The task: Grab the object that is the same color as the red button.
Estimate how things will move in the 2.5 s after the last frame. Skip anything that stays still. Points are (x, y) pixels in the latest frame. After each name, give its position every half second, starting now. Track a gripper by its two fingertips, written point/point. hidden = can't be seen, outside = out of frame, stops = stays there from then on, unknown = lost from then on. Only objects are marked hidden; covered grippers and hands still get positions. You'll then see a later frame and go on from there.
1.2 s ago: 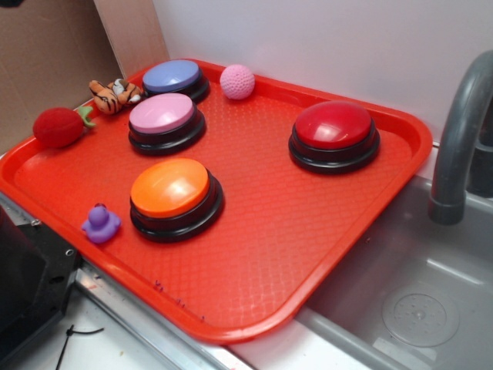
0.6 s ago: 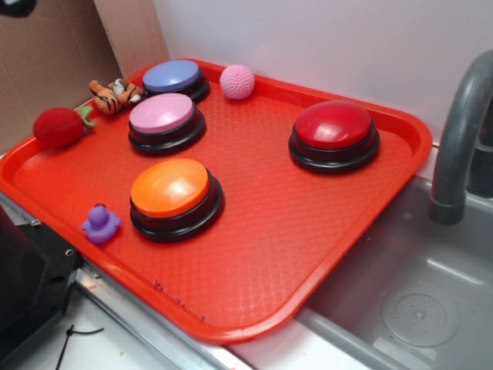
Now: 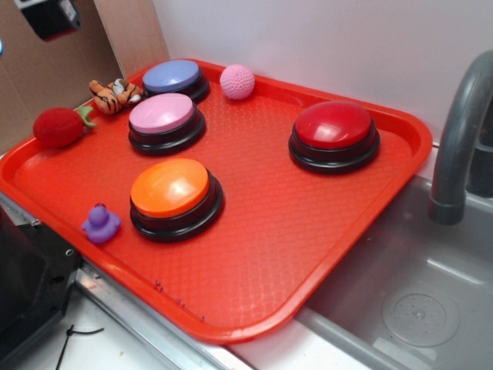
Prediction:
robot's right gripper: outside/(61, 32) (16, 100)/(72, 68) (35, 127)/(84, 99) (34, 143)/(79, 118) (44, 144)/(85, 124) (51, 141)/(84, 126)

